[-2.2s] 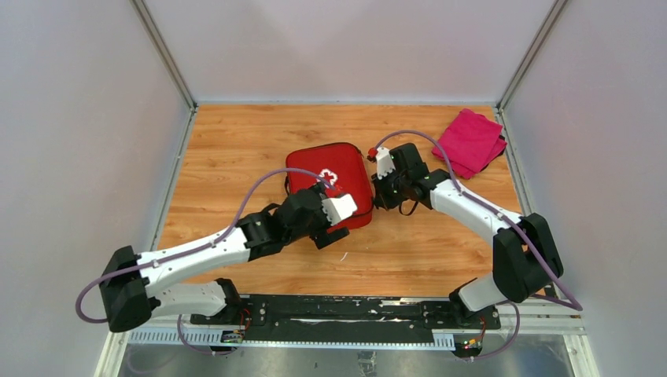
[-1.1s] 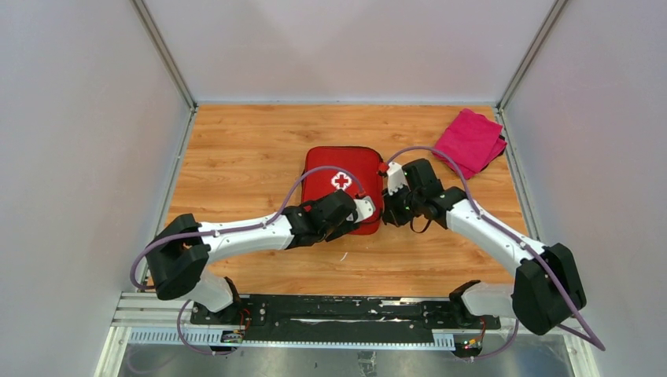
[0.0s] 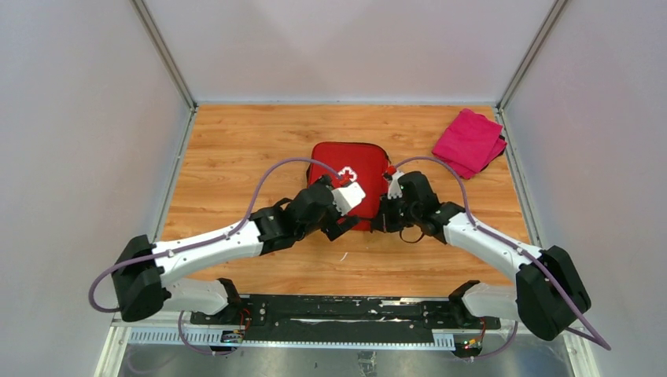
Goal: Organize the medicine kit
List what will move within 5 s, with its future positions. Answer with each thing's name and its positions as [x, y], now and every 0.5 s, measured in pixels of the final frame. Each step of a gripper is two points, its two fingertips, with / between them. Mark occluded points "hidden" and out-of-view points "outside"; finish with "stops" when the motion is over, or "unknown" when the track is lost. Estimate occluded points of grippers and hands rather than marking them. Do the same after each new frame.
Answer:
red first-aid kit case: [347, 185] [345, 170] [344, 164] [344, 164] [341, 171] [334, 188] [332, 193] stops
robot's left gripper: [327, 193]/[346, 220] [315, 179]/[340, 199] [307, 114]/[335, 118] [316, 122]/[336, 124] [318, 136]/[336, 139] [294, 173]/[315, 173] [293, 167]/[320, 181] [338, 206]/[342, 239] [334, 212]/[337, 240] [336, 210]/[340, 230] [335, 209]/[340, 229]
robot's right gripper: [372, 225]/[372, 225] [385, 190]/[385, 190] [383, 187]/[383, 187] [383, 188]/[383, 188] [384, 190]/[384, 190] [384, 188]/[384, 188] [380, 188]/[380, 188] [380, 189]/[380, 189] [380, 189]/[380, 189] [379, 199]/[379, 199] [363, 219]/[363, 219]

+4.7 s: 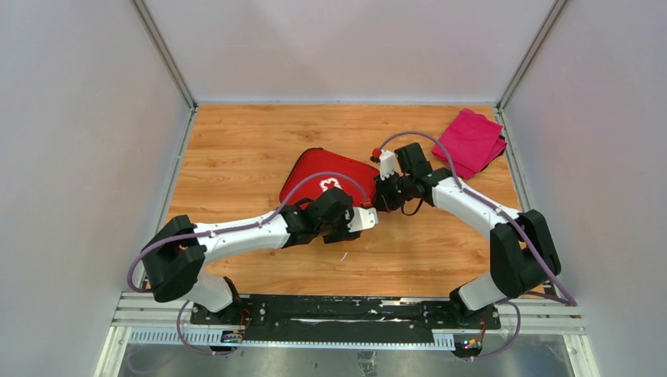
red first-aid kit case: [329, 194] [326, 192] [323, 192] [330, 182] [332, 181] [333, 180] [334, 179] [330, 180] [329, 180] [332, 179] [338, 177]
robot's left gripper: [336, 209]/[341, 229] [332, 207]/[337, 228] [331, 205]/[340, 233] [312, 165]/[336, 187] [266, 169]/[294, 166] [291, 175]/[313, 172] [308, 206]/[331, 210] [309, 175]/[334, 190] [335, 195]/[348, 219] [329, 192]/[340, 207] [328, 192]/[338, 202]
robot's right gripper: [374, 208]/[374, 208] [357, 224]/[357, 224] [354, 229]/[354, 229] [371, 205]/[371, 205] [375, 187]/[375, 187] [376, 184]/[376, 184] [381, 164]/[381, 164] [378, 168]/[378, 168] [377, 170]/[377, 170] [380, 175]/[380, 175] [388, 189]/[388, 189]

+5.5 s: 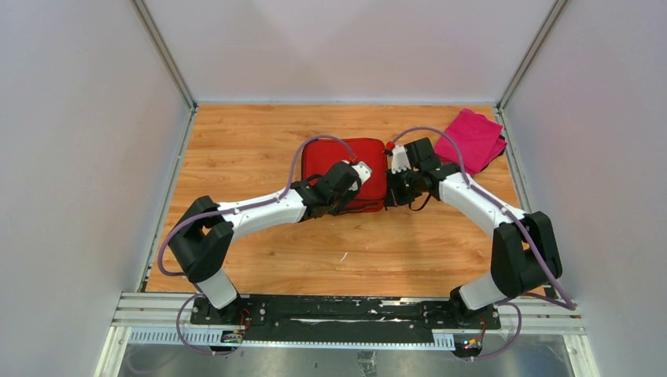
red first-aid kit case: [344, 176] [343, 176] [347, 176] [363, 173] [367, 171] [363, 171] [355, 173] [348, 182] stops
robot's left gripper: [329, 192]/[338, 201] [328, 192]/[337, 201] [336, 187]/[355, 206] [319, 159]/[345, 172] [315, 147]/[339, 153] [324, 149]/[344, 156] [317, 157]/[338, 164] [312, 193]/[333, 205] [332, 197]/[346, 222] [337, 205]/[343, 226] [338, 206]/[343, 220]
robot's right gripper: [384, 204]/[384, 204] [361, 208]/[361, 208] [364, 208]/[364, 208] [404, 190]/[404, 190] [406, 180]/[406, 180] [400, 182]/[400, 182] [394, 176]/[394, 176] [383, 168]/[383, 168] [381, 171]/[381, 171] [383, 173]/[383, 173] [390, 186]/[390, 186]

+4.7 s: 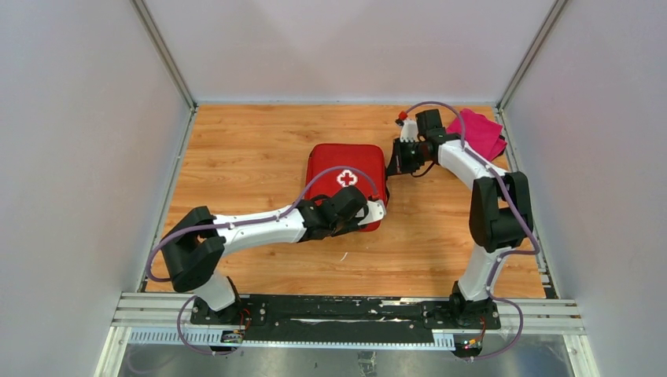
red first-aid kit case: [347, 186] [349, 186] [349, 186] [349, 186] [347, 185] [345, 177] [341, 172] [337, 167] [332, 172] [330, 179] [329, 179]
robot's left gripper: [337, 205]/[342, 221] [338, 206]/[343, 220] [338, 206]/[343, 220] [334, 206]/[339, 220] [334, 197]/[345, 222] [307, 157]/[335, 172] [293, 168]/[318, 167] [302, 176]/[324, 174] [310, 201]/[334, 205] [305, 183]/[330, 196] [335, 196]/[352, 221]
robot's right gripper: [386, 174]/[386, 174] [389, 196]/[389, 196] [388, 216]/[388, 216] [378, 222]/[378, 222] [370, 226]/[370, 226] [381, 208]/[381, 208] [381, 193]/[381, 193] [378, 182]/[378, 182] [380, 171]/[380, 171] stops

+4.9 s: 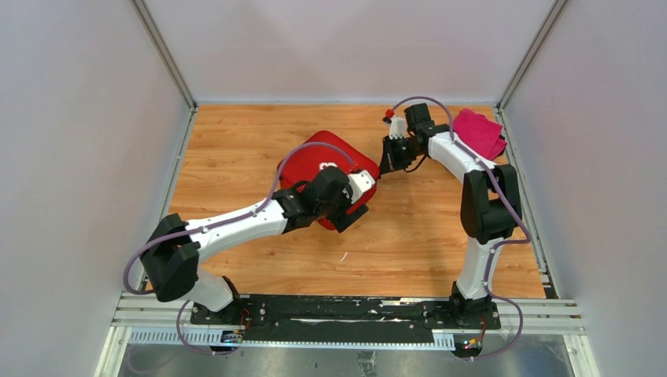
red first-aid kit case: [328, 179] [332, 178] [341, 174] [346, 175] [346, 176] [348, 176] [356, 173] [358, 170] [356, 170] [352, 173] [342, 185]
robot's left gripper: [334, 193]/[352, 217] [329, 197]/[343, 215] [329, 196]/[340, 209] [329, 197]/[339, 208] [329, 199]/[339, 209] [328, 190]/[349, 209] [312, 165]/[338, 177] [307, 136]/[331, 140] [311, 141]/[330, 143] [311, 151]/[328, 152] [295, 184]/[314, 185]
robot's right gripper: [379, 173]/[379, 173] [383, 178]/[383, 178] [392, 188]/[392, 188] [386, 204]/[386, 204] [365, 211]/[365, 211] [373, 208]/[373, 208] [398, 194]/[398, 194] [400, 185]/[400, 185] [397, 187]/[397, 187] [394, 185]/[394, 185] [388, 179]/[388, 179]

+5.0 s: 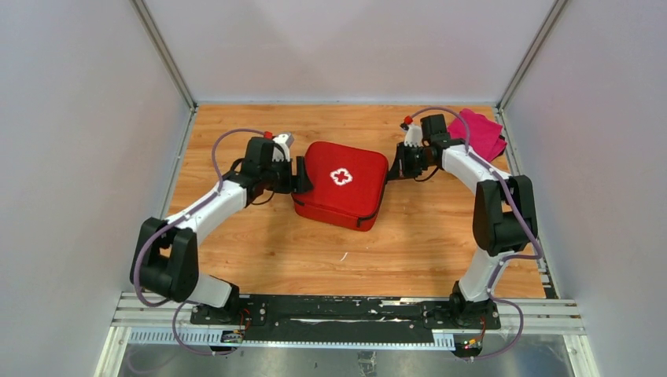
robot's left gripper: [293, 185]/[313, 186] [316, 180]/[337, 198] [327, 199]/[338, 223] [326, 198]/[336, 218] [326, 199]/[335, 218] [323, 199]/[332, 217] [323, 199]/[332, 216] [321, 200]/[331, 216] [328, 200]/[339, 216] [330, 192]/[345, 213] [283, 153]/[308, 154]
robot's right gripper: [387, 179]/[387, 179] [387, 179]/[387, 179] [390, 181]/[390, 181] [391, 189]/[391, 189] [383, 205]/[383, 205] [373, 221]/[373, 221] [361, 232]/[361, 232] [351, 231]/[351, 231] [352, 226]/[352, 226] [359, 219]/[359, 219] [372, 212]/[372, 212]

